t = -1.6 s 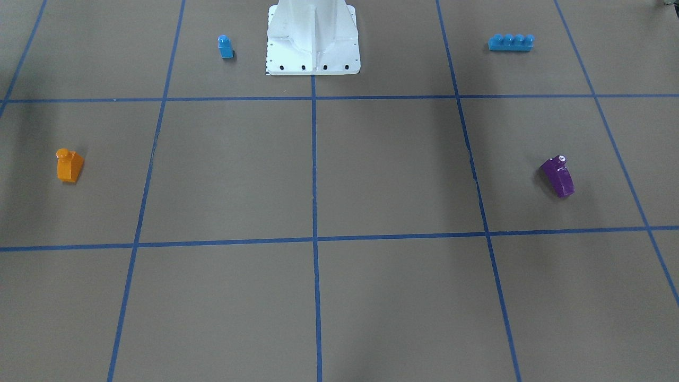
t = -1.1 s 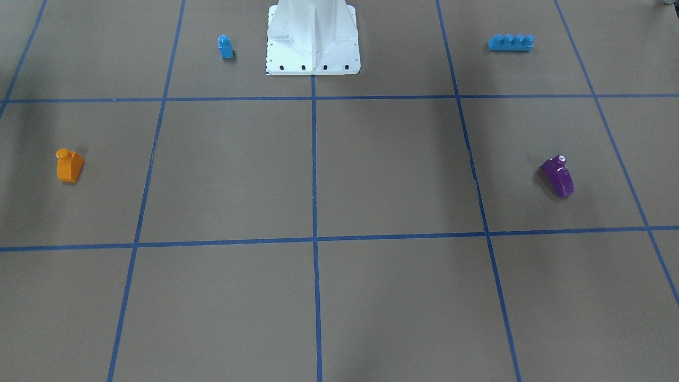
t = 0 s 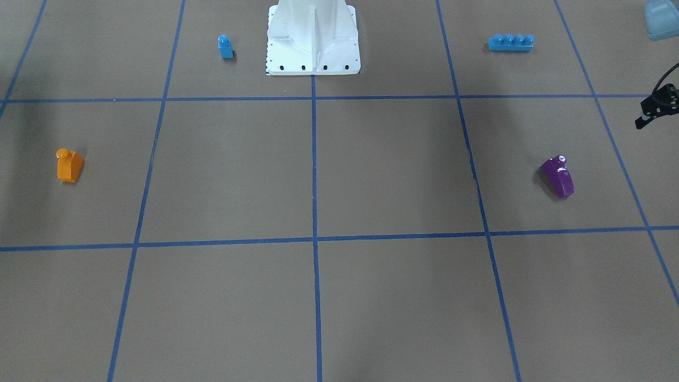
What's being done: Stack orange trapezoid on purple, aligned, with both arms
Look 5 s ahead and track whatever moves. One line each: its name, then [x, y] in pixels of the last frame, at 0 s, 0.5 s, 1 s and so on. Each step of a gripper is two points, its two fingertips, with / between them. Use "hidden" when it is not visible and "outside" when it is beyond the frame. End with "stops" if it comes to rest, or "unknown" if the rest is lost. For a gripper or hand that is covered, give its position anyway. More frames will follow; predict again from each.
purple trapezoid block: [558, 176] [558, 176] [558, 176] [555, 178] [544, 179] [492, 178] [421, 167] [349, 157] [319, 152] stops
robot's left gripper: [650, 138]/[613, 131] [585, 157]/[554, 156] [564, 159]/[534, 161] [555, 164]/[535, 166] [533, 167]/[522, 167] [474, 167]/[462, 165] [391, 155]/[378, 153] [331, 141]/[318, 140] [320, 140]/[308, 139] stops

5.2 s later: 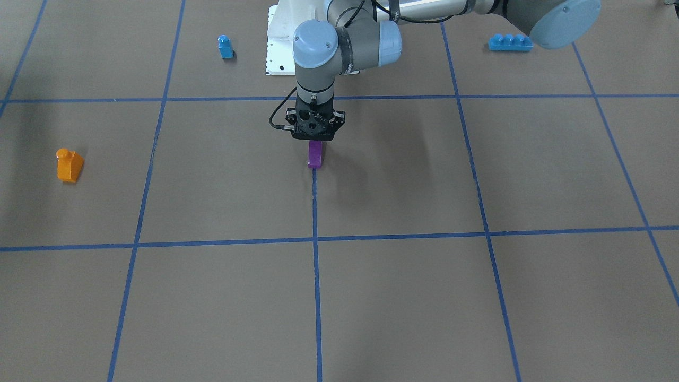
orange trapezoid block: [69, 166] [69, 166] [69, 166] [69, 166] [69, 166] [69, 166] [69, 166] [85, 169] [102, 173] [137, 177] [190, 162]
robot's left gripper: [319, 138]/[307, 137] [325, 137]/[301, 135] [346, 127]/[311, 125] [424, 115]/[388, 108] [541, 124]/[504, 110] [574, 122]/[536, 106] [575, 122]/[537, 105] [576, 122]/[538, 106] [625, 124]/[584, 109] outside/[658, 100] outside/[673, 93]
robot's right gripper: outside outside outside outside [45, 175]/[2, 174] [73, 174]/[32, 174] [75, 168]/[38, 170] [74, 171]/[59, 172] [103, 176]/[87, 177] [153, 178]/[137, 178] [236, 154]/[222, 153]

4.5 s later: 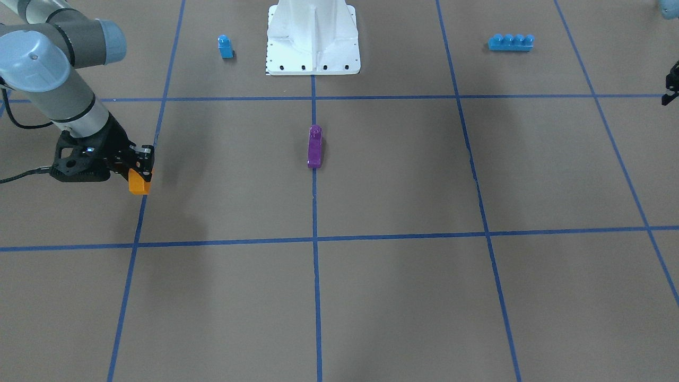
orange trapezoid block: [139, 177] [193, 161] [247, 144] [301, 128] [304, 128] [305, 128] [307, 127] stops
robot's right gripper: [157, 178]/[141, 178] [240, 153]/[225, 152] [295, 135]/[281, 132] [308, 132]/[294, 129] [308, 133]/[295, 130] [309, 134]/[296, 132] [312, 131]/[299, 129] [313, 131]/[300, 130] stops

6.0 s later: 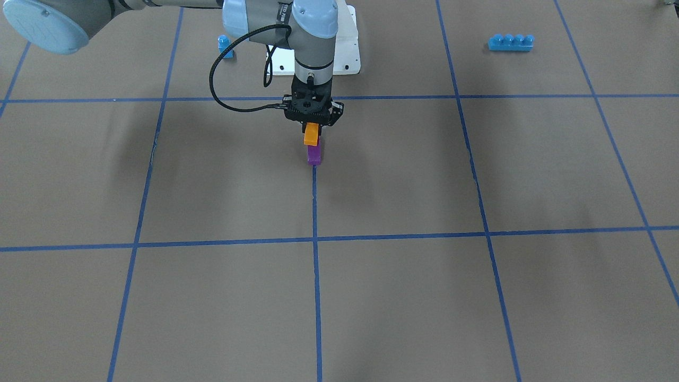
robot's right gripper: [315, 136]/[302, 134] [316, 137]/[303, 135] [333, 138]/[299, 135] [325, 150]/[288, 145] [275, 172]/[233, 170] [136, 175]/[87, 180] outside outside outside outside outside

